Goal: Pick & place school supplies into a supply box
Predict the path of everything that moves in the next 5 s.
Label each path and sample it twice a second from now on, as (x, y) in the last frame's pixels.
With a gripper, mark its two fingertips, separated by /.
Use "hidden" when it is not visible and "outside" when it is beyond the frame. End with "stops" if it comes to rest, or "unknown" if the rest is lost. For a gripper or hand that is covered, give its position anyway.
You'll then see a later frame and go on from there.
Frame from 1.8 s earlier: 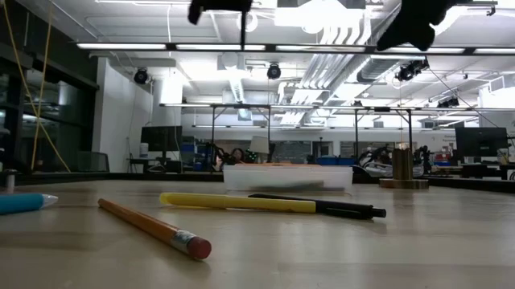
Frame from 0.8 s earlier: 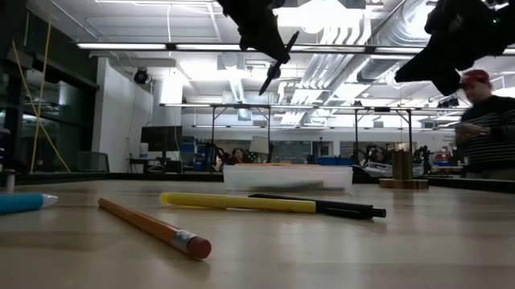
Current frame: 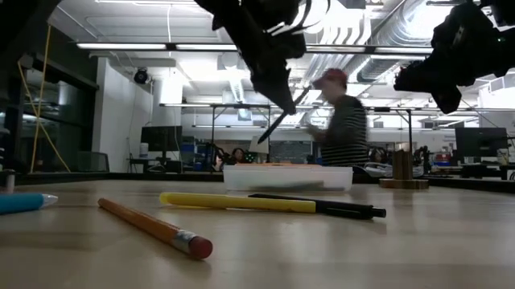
dark slim pen: (284, 115) (287, 137) (287, 139) (282, 157) (282, 157) (289, 177) (287, 178) stops
robot's left gripper: (292, 112)/(293, 112) (295, 136)/(295, 136) (294, 140)/(294, 141) (286, 161)/(286, 162) (287, 161)/(287, 162) (288, 160)/(288, 161) (286, 140)/(286, 141) (262, 104)/(265, 103) (235, 88)/(239, 85) (227, 59)/(231, 52) (199, 22)/(204, 10)

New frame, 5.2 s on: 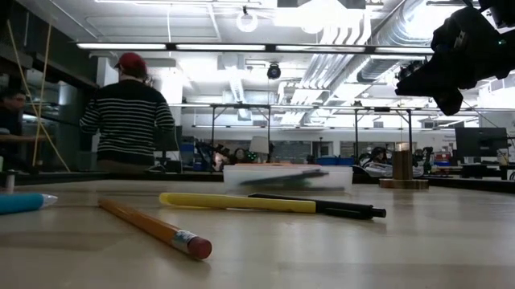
blue pen: (18, 203) (18, 203) (18, 203) (18, 203) (18, 203) (18, 203) (25, 204) (26, 204) (41, 138) hidden hidden
robot's left gripper: (179, 3)/outside outside outside/(11, 46) outside outside outside outside outside outside (154, 39)/(159, 34) outside

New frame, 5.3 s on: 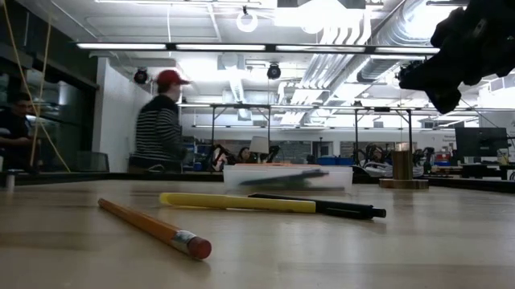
blue pen: hidden hidden hidden hidden hidden hidden hidden (311, 2) (309, 9) (307, 16) (306, 28)
robot's left gripper: outside outside outside outside outside outside outside outside (309, 10)/outside (298, 18)/outside (265, 48)/(268, 26)
robot's right gripper: (401, 83)/(400, 85) (400, 47)/(398, 51) outside outside/(365, 2) outside outside outside outside outside outside (293, 5)/(293, 7)

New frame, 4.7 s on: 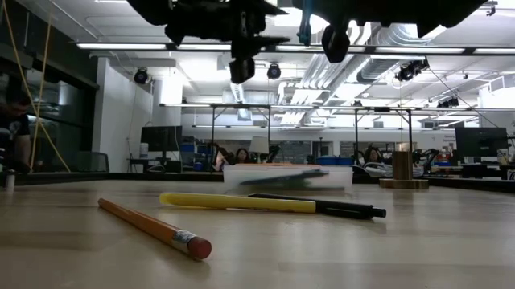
blue pen: (306, 19) (304, 36) (299, 58) (302, 51) (291, 70) (284, 101) (292, 136) (298, 158) (295, 168) (293, 178) (293, 180)
robot's left gripper: (288, 37)/(288, 12) (240, 55)/(245, 36) (194, 45)/(199, 32) (180, 16)/(184, 2) (172, 24)/(174, 9) (149, 44)/(148, 27) (143, 61)/(142, 45) (142, 75)/(141, 60) (141, 77)/(140, 63) (140, 78)/(138, 63) (129, 94)/(127, 80)
robot's right gripper: outside (292, 12)/(292, 14) (290, 34)/(290, 36) (289, 33)/(290, 35) (277, 46)/(278, 47) (259, 82)/(260, 83) (267, 127)/(268, 127) (276, 157)/(277, 157) (275, 165)/(276, 165) (274, 150)/(275, 150) (257, 101)/(258, 105)

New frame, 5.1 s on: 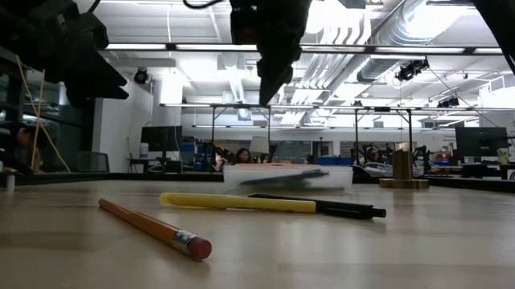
robot's left gripper: (128, 97)/(126, 83) (126, 100)/(124, 87) (124, 103)/(122, 91) (121, 108)/(119, 96) (122, 107)/(119, 96) (127, 105)/(127, 97) stops
robot's right gripper: (262, 97)/(262, 102) (276, 82)/(276, 90) (281, 61)/(280, 72) (250, 65)/(254, 74) (267, 147)/(277, 155) (269, 162)/(276, 168) (259, 151)/(265, 159) (261, 144)/(268, 151) (283, 181)/(290, 188) (266, 184)/(274, 188) (270, 230)/(280, 231)

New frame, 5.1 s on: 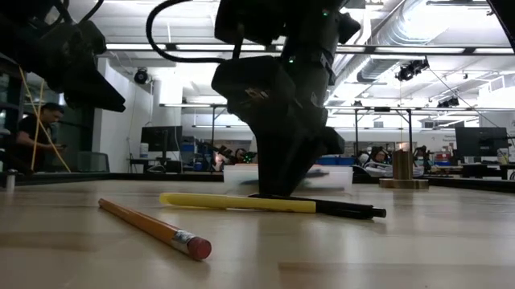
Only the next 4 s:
black click pen: (318, 206) (318, 206) (322, 204) (338, 204) (360, 204) (375, 204) (375, 203) (389, 183) (383, 123)
robot's right gripper: (268, 229)/(278, 230) (272, 230)/(279, 229) (283, 230)/(284, 230) (308, 232)/(310, 231) (339, 227)/(341, 225) (342, 229)/(346, 226) (344, 227)/(345, 226) (346, 197)/(346, 196) (339, 148)/(339, 148)

